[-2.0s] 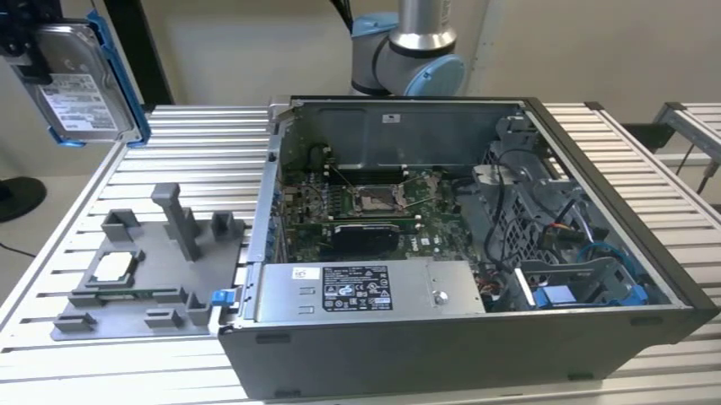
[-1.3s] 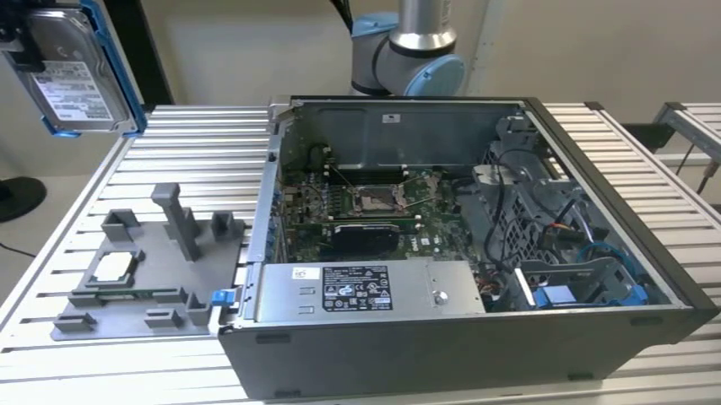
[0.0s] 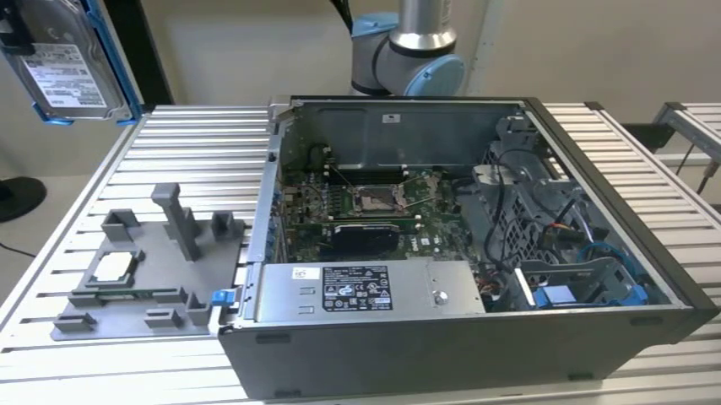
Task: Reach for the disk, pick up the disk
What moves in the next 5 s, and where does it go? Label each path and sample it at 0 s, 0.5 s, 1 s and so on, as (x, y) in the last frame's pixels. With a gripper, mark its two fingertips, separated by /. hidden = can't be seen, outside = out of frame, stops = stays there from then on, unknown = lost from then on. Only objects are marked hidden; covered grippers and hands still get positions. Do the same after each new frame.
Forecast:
hard disk in blue caddy: (63, 56) (64, 56) (73, 56) (83, 56) (93, 56) (102, 56) (111, 56) (119, 56) stops
gripper: (33, 48)/(33, 48) (35, 48)/(35, 48) (46, 48)/(46, 48) (59, 48)/(59, 48) (72, 48)/(72, 48) (84, 48)/(84, 48) (94, 48)/(94, 48) (100, 48)/(100, 48) stops

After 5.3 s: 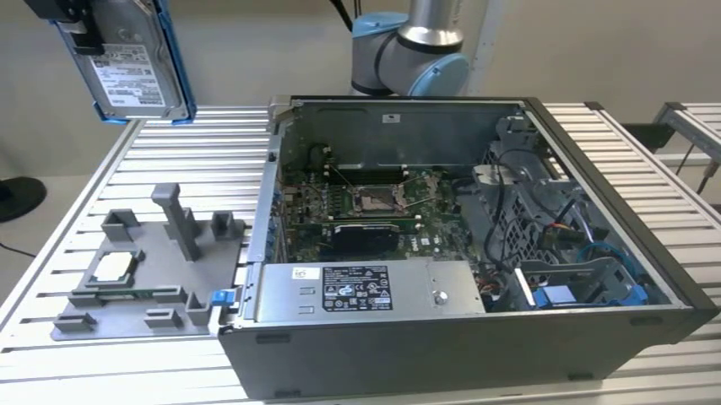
hard disk in blue caddy: (125, 56) (132, 56) (141, 56) (151, 56) (162, 55) (172, 55) (183, 55) (194, 55) (204, 55) (213, 55) (221, 55)
gripper: (106, 48)/(106, 48) (114, 48)/(114, 48) (125, 48)/(125, 48) (137, 48)/(137, 48) (148, 48)/(148, 48) (159, 48)/(159, 48) (171, 48)/(171, 48) (182, 48)/(182, 48) (192, 48)/(192, 48) (202, 48)/(202, 48) (211, 48)/(211, 48)

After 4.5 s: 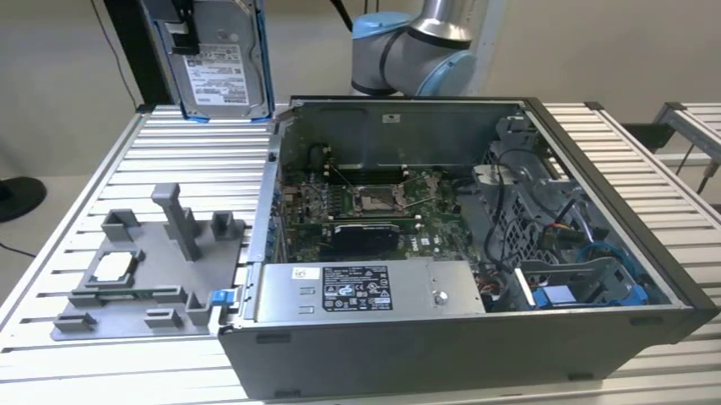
hard disk in blue caddy: (213, 55) (221, 55) (229, 55) (239, 55) (251, 55) (263, 55) (275, 55) (287, 54) (301, 54) (316, 54) (329, 54)
gripper: (202, 48)/(202, 48) (211, 48)/(211, 48) (221, 48)/(221, 48) (232, 48)/(232, 48) (243, 48)/(243, 48) (255, 48)/(255, 48) (268, 48)/(268, 48) (282, 47)/(282, 47) (295, 47)/(295, 47) (308, 47)/(308, 47) (320, 47)/(320, 47)

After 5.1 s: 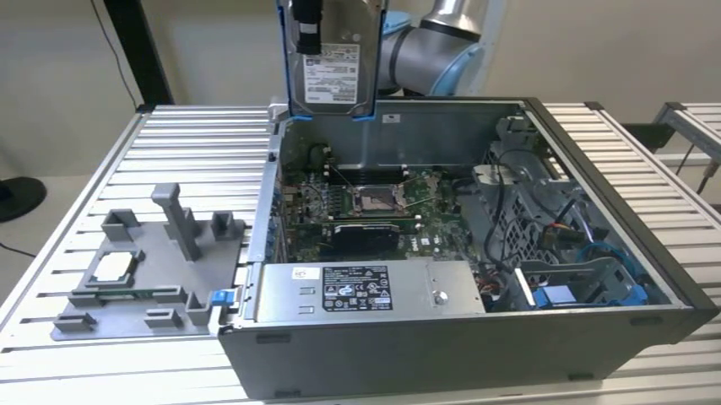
hard disk in blue caddy: (331, 54) (344, 54) (357, 54) (370, 54) (381, 54) (393, 54) (407, 54) (420, 54) (434, 54) (448, 54) (462, 54)
gripper: (323, 47)/(323, 47) (336, 47)/(336, 47) (348, 47)/(348, 47) (360, 47)/(360, 47) (372, 47)/(372, 47) (385, 47)/(385, 47) (398, 47)/(398, 47) (412, 47)/(412, 47) (425, 47)/(425, 47) (439, 47)/(439, 47) (453, 47)/(453, 47)

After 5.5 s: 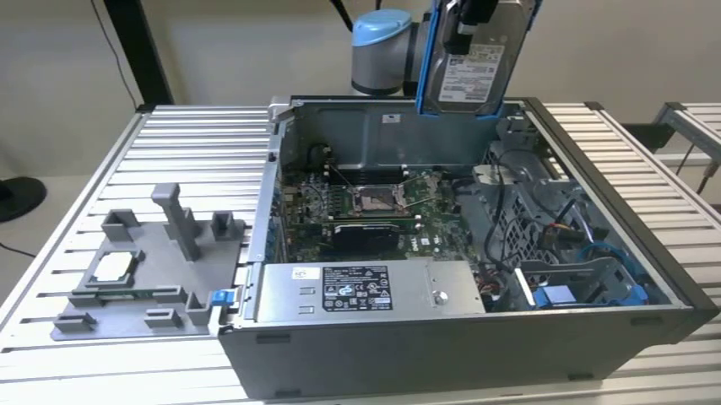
hard disk in blue caddy: (475, 54) (488, 54) (501, 54) (513, 54) (519, 54) (525, 54) (532, 54) (538, 54) (542, 55) stops
gripper: (467, 47)/(467, 47) (479, 47)/(479, 47) (491, 47)/(491, 47) (503, 47)/(503, 47) (515, 47)/(515, 47) (527, 47)/(527, 47) (530, 47)/(530, 47) (531, 47)/(531, 47) (532, 47)/(532, 47) (533, 48)/(533, 48) (536, 51)/(536, 51)

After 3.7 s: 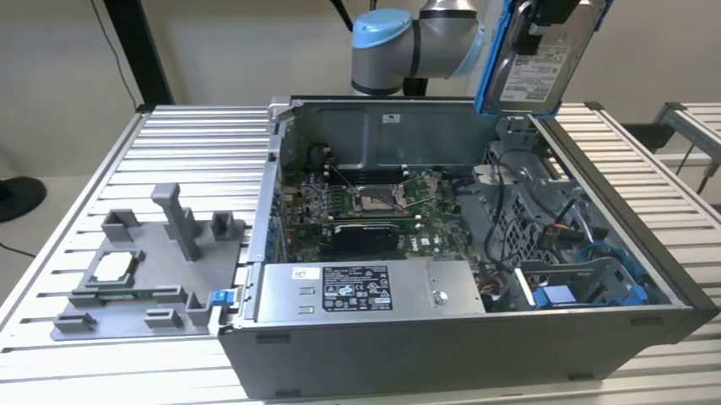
hard disk in blue caddy: (541, 54) (543, 55) (545, 57) (548, 58) (550, 60) (554, 63) (559, 67) (563, 70) (566, 73) (570, 76) (574, 80)
gripper: (531, 47)/(531, 47) (532, 47)/(532, 47) (534, 49)/(534, 49) (537, 52)/(537, 52) (540, 55)/(540, 55) (544, 59)/(544, 59) (547, 62)/(547, 62) (551, 66)/(551, 66) (554, 70)/(554, 70) (558, 74)/(558, 74) (562, 78)/(562, 78)

